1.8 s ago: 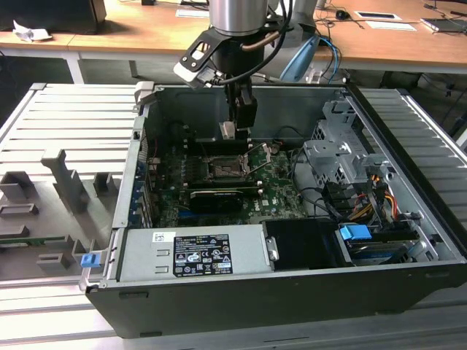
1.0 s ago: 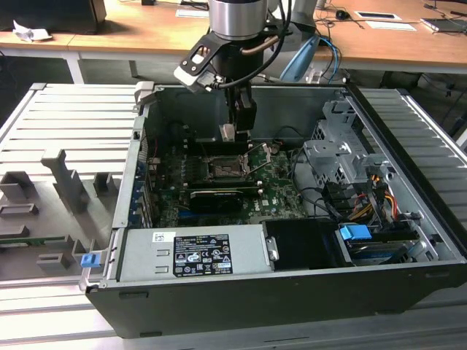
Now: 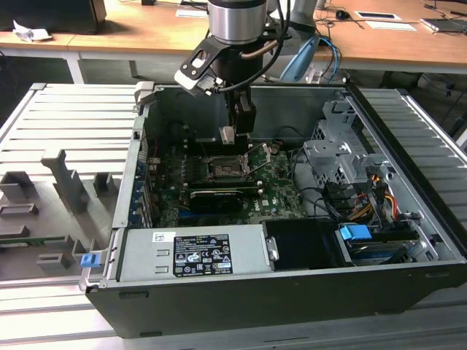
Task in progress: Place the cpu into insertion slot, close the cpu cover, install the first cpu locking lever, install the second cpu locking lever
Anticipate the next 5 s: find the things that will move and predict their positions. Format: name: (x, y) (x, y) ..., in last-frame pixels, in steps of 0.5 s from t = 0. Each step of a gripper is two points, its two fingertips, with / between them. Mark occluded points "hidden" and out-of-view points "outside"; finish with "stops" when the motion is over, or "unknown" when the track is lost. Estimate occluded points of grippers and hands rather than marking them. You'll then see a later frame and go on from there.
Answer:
silver square CPU: (232, 135) (231, 136) (231, 139) (231, 141) (231, 142) (231, 145) stops
gripper: (240, 145)/(235, 130) (240, 147)/(235, 131) (240, 149)/(235, 133) (239, 151)/(234, 135) (239, 152)/(234, 137) (239, 155)/(234, 139) stops

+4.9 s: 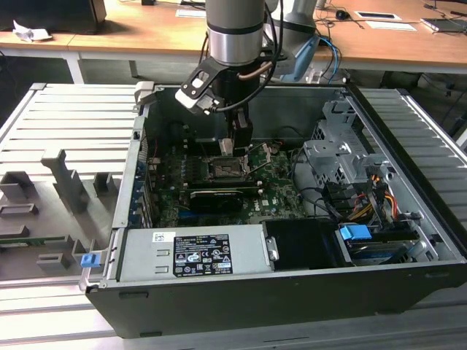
silver square CPU: (231, 147) (231, 148) (231, 149) (231, 151) (230, 153) (230, 156) (230, 157) (230, 157) (229, 157) (227, 159) (225, 161)
gripper: (238, 158)/(234, 142) (238, 158)/(234, 143) (238, 159)/(234, 143) (238, 162)/(234, 146) (237, 164)/(234, 148) (236, 166)/(233, 151) (236, 167)/(233, 152) (236, 168)/(233, 152) (235, 168)/(232, 153) (231, 170)/(229, 155) (230, 173)/(227, 158)

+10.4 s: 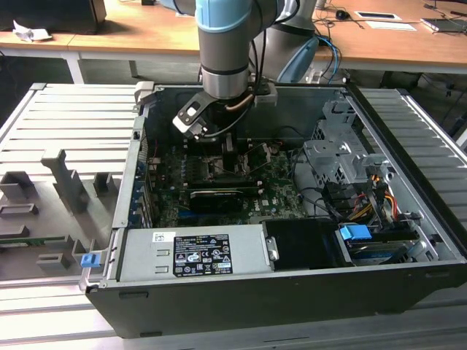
gripper: (229, 175)/(227, 158) (228, 168)/(228, 166) (228, 166)/(228, 166) (228, 166)/(228, 166) (229, 166)/(229, 166) (229, 166)/(229, 166) (230, 164)/(230, 163) (230, 162)/(230, 162) (230, 160)/(230, 160) (231, 160)/(231, 160) (232, 157)/(232, 157)

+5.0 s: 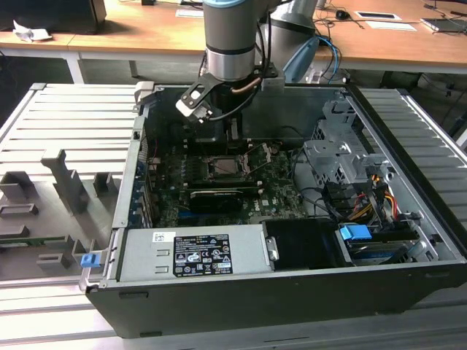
gripper: (232, 157)/(232, 157) (233, 150)/(233, 149) (235, 147)/(235, 147) (239, 147)/(239, 147) (245, 147)/(245, 146) (247, 146)/(247, 146) (250, 146)/(250, 146) (252, 146)/(252, 146) (254, 146)/(254, 146) stops

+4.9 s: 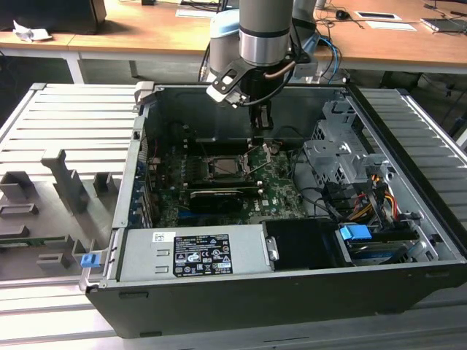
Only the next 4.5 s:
gripper: (257, 146)/(257, 146) (259, 146)/(259, 146) (260, 146)/(260, 146) (263, 146)/(263, 146) (266, 146)/(266, 146) (268, 146)/(268, 146) (269, 146)/(269, 146) (271, 146)/(271, 146) (273, 146)/(273, 146) (275, 146)/(274, 146)

